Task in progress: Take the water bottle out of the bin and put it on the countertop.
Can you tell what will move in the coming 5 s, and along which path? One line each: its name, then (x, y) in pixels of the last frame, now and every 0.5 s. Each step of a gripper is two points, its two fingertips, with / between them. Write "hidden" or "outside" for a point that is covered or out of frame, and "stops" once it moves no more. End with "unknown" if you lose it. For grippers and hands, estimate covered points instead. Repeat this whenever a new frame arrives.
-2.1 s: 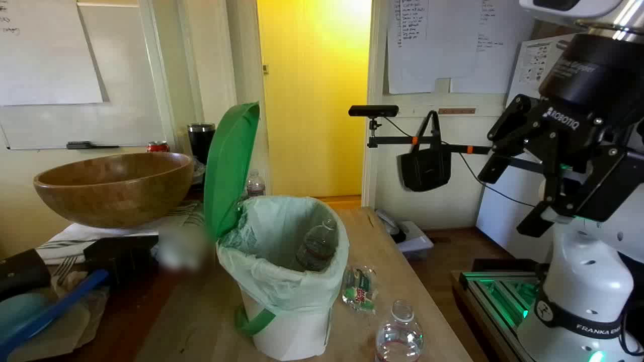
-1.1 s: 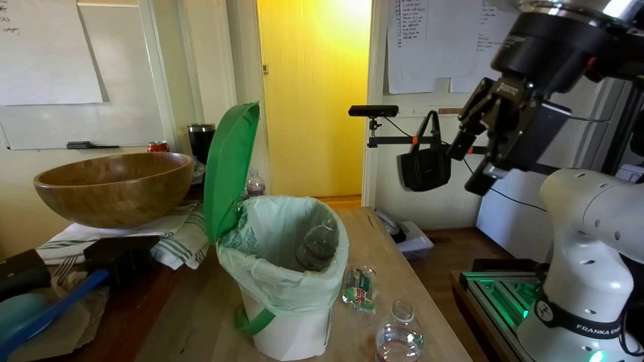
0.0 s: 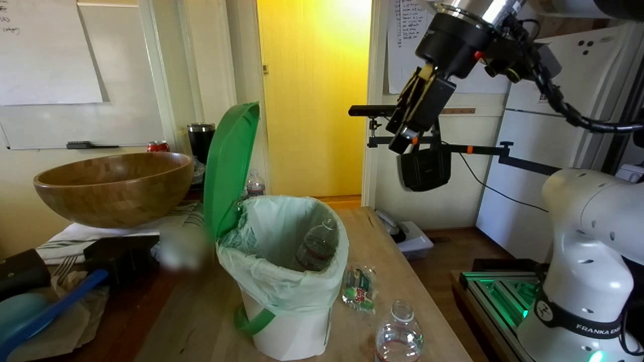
clear plastic water bottle: (307, 266) (307, 266) (307, 266) (307, 266) (307, 266) (307, 266) (307, 266) (306, 265) (304, 263) (298, 238) (313, 208)
gripper: (388, 132)/(392, 151) (370, 150)/(367, 168) (351, 169)/(351, 189) (338, 185)/(341, 206) (329, 196)/(333, 219) (328, 205)/(332, 228) (327, 209)/(332, 232) (327, 222)/(330, 235) (325, 223)/(327, 232) (320, 196)/(321, 203) (327, 155)/(329, 161)

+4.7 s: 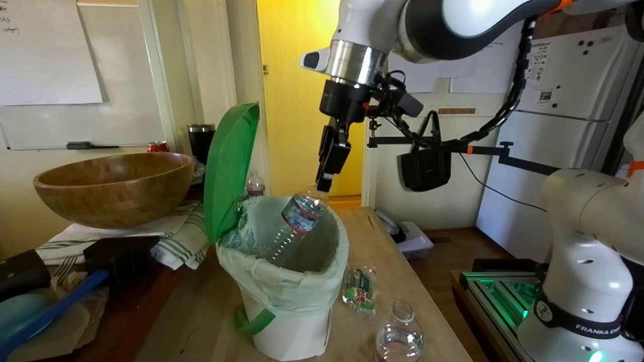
clear plastic water bottle: (295, 226) (322, 199) (349, 172) (366, 169) (375, 182) (383, 195) (389, 205) (386, 211) (379, 216) (375, 222) (374, 225)
gripper: (321, 183)/(322, 189) (336, 144)/(338, 148) (369, 118)/(372, 122) (391, 124)/(394, 127) (387, 140)/(391, 144) (389, 158)/(393, 162) (393, 171)/(397, 175) (389, 180)/(392, 185) (384, 185)/(386, 190) (381, 189)/(383, 194) (380, 193)/(381, 198)

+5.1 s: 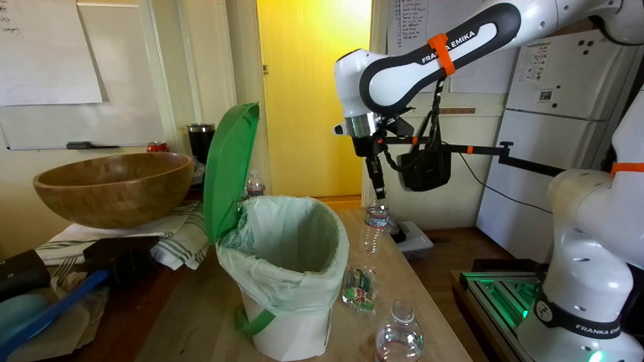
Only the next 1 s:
gripper: (380, 193)/(381, 198) (377, 187)/(381, 199) (371, 181)/(375, 195)

